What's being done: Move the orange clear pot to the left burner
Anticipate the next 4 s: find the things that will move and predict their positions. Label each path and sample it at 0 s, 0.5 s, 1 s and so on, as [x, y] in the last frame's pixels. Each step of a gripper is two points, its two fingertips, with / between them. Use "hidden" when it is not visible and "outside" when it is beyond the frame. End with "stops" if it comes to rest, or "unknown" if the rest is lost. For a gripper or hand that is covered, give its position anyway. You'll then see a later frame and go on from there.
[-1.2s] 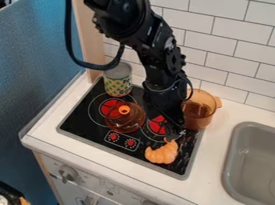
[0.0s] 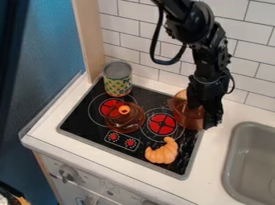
clear orange pot: [192, 110] [191, 110] [189, 111] [172, 105] [133, 102] [102, 109] [90, 113] [81, 117] [81, 115]
black robot gripper: [192, 109]/[206, 129] [194, 116]/[203, 131] [195, 122]/[199, 132] [180, 118]/[183, 126] [144, 115]/[147, 122] [115, 119]/[118, 127] [103, 122]/[106, 130] [94, 123]/[98, 133] [95, 118]/[101, 134]

